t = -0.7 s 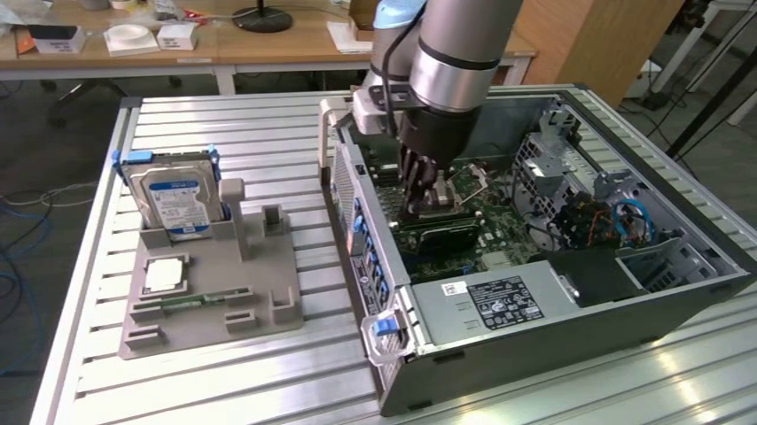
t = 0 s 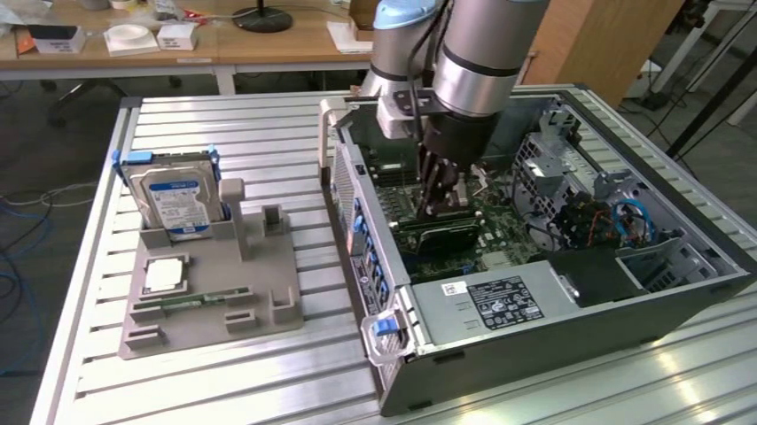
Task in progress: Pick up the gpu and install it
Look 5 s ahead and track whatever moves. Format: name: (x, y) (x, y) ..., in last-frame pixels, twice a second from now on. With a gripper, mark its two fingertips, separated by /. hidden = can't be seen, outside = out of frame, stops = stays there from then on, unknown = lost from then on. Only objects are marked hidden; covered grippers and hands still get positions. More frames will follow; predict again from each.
gripper: (426, 221)/(426, 221) (437, 221)/(437, 221) (440, 221)/(441, 221) (444, 220)/(444, 221) (447, 220)/(447, 221) stops

